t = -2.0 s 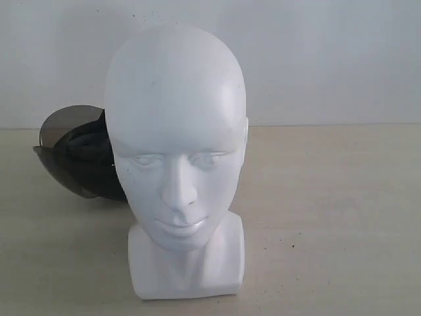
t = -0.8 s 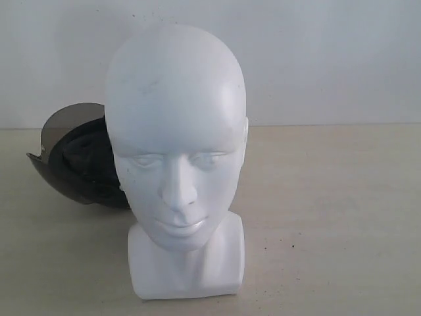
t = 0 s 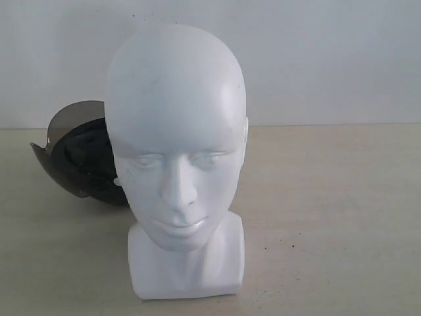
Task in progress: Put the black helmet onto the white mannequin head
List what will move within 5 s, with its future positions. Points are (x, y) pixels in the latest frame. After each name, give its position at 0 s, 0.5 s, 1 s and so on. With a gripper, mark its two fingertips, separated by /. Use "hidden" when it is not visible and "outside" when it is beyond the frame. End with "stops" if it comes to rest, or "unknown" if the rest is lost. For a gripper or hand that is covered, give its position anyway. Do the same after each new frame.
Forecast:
left black gripper: outside outside outside outside outside outside (46, 140)/(52, 132) (49, 149)/(54, 141) (52, 158)/(57, 150) (58, 157)/(62, 151) (57, 159)/(62, 153)

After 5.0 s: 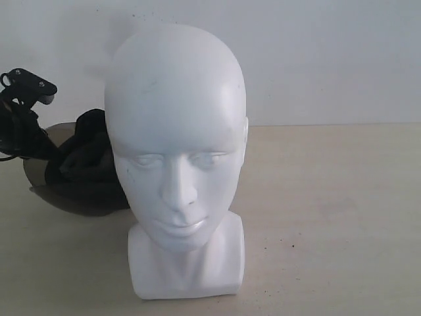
left black gripper: (57, 159)/(62, 153) (61, 157)/(66, 151) (62, 156)/(67, 150) (57, 149)/(63, 141) (74, 126)/(80, 117) (82, 122)/(86, 109) (83, 132)/(79, 107) (82, 158)/(82, 127) (88, 177)/(94, 149) (99, 184)/(108, 160) (104, 179)/(113, 161)

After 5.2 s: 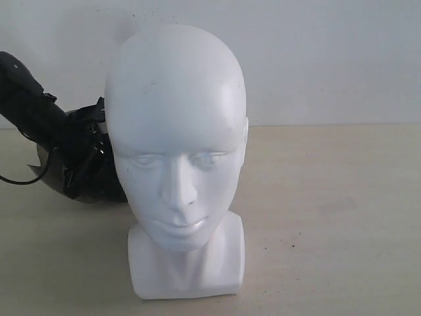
black helmet with tinted visor: (94, 154) (68, 138) (45, 136) (28, 129) (0, 105) hidden hidden hidden hidden hidden hidden
left black gripper: (105, 172)/(113, 158) (94, 150)/(97, 140) (58, 132)/(63, 121) (14, 125)/(21, 115) outside outside outside outside outside outside outside

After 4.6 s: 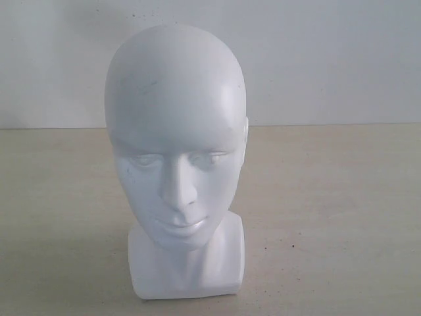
black helmet with tinted visor: hidden hidden hidden hidden (0, 30) (0, 16) (0, 3) (41, 0) (101, 0) (180, 0) (224, 4)

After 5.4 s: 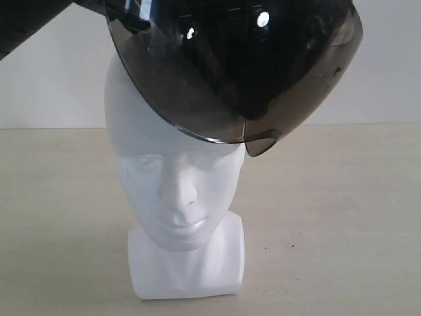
black helmet with tinted visor: (227, 18) (216, 31) (213, 30) (201, 29) (202, 46) (199, 78) (193, 88) (188, 88) stops
left black gripper: (164, 0)/(153, 23) (157, 0)/(146, 30) (155, 0)/(143, 30) (137, 0)/(128, 34) (141, 0)/(130, 43) (139, 13)/(131, 71) (129, 29)/(128, 89) (122, 34)/(126, 95) stops

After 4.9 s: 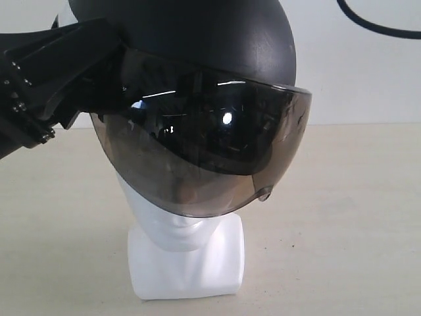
black helmet with tinted visor: (185, 88) (186, 89) (184, 100) (180, 112) (177, 117) (176, 116) (185, 120) stops
left black gripper: (120, 36)/(124, 97) (122, 39)/(126, 100) (108, 51)/(119, 108) (91, 64)/(109, 118) (78, 76)/(99, 121) (66, 89)/(86, 118) outside outside outside (32, 64)/(21, 45) (55, 163)/(44, 149)

